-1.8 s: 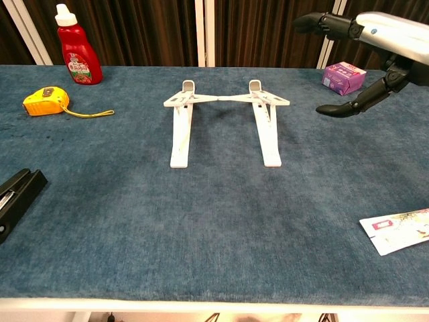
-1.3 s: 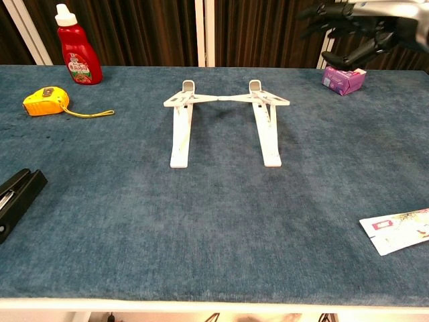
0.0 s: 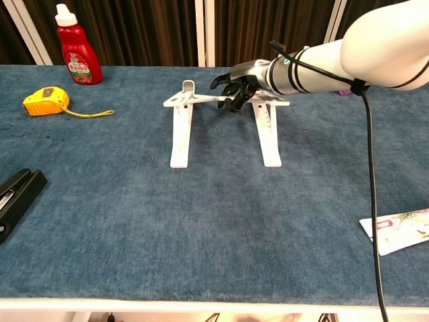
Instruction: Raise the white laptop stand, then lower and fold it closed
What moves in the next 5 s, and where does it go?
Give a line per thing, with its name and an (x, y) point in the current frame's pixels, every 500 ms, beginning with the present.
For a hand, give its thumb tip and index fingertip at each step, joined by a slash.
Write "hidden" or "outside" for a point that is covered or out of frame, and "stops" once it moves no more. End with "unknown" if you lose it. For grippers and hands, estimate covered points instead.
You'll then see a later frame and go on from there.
white folding laptop stand: (226, 117) (230, 156) (241, 184) (241, 184) (228, 178) (208, 157) (210, 136) (218, 129) (220, 125) (216, 126) (212, 129)
right robot hand: (226, 101)/(210, 87) (233, 130)/(208, 110) (280, 157)/(247, 107) (361, 157)/(316, 78) (288, 171)/(247, 84) (234, 114)/(219, 29) (238, 76)/(245, 13) (249, 73)/(263, 26) (257, 82)/(264, 35) (258, 84)/(262, 32) (256, 90)/(259, 35)

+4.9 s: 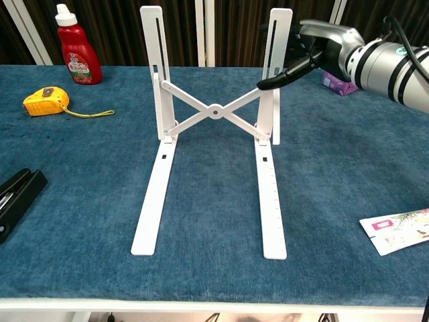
white folding laptop stand: (212, 129) (212, 129) (213, 129) (213, 129) (213, 129) (213, 129) (213, 129) (213, 129) (213, 129) (210, 144) (210, 178)
right robot hand: (257, 85)/(260, 28) (249, 111)/(255, 60) (248, 116)/(256, 67) (267, 104)/(280, 44) (390, 82)/(377, 11) outside outside (422, 101)/(410, 28) (312, 98)/(307, 24) (313, 142)/(291, 50) (345, 184)/(296, 97)
left robot hand: outside outside outside outside (49, 165)/(86, 91) (155, 178)/(188, 124) (155, 167)/(176, 127) (140, 158)/(160, 119) (33, 138)/(55, 89) (2, 126)/(11, 75) (62, 120)/(94, 65)

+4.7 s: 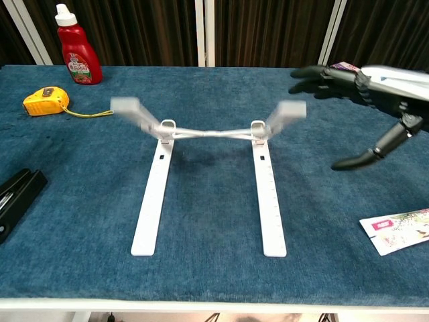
white folding laptop stand: (210, 165) (210, 186) (210, 186) (210, 186) (204, 183) (197, 180) stops
right robot hand: (332, 166)/(291, 74) (353, 197)/(299, 113) (309, 211)/(301, 187) (298, 214)/(292, 193) (278, 213)/(270, 194) (259, 212)/(251, 193) (240, 210)/(232, 191) (225, 211)/(217, 191) (223, 232)/(141, 170) (225, 213)/(143, 170) (221, 217)/(143, 178)
left robot hand: outside (62, 120)/(94, 65) (120, 144)/(155, 91) (125, 151)/(160, 97) (129, 153)/(163, 100) (138, 157)/(171, 106) (157, 162)/(190, 114) (163, 173)/(198, 117) (111, 135)/(137, 68) (75, 148)/(97, 78) (56, 148)/(73, 80)

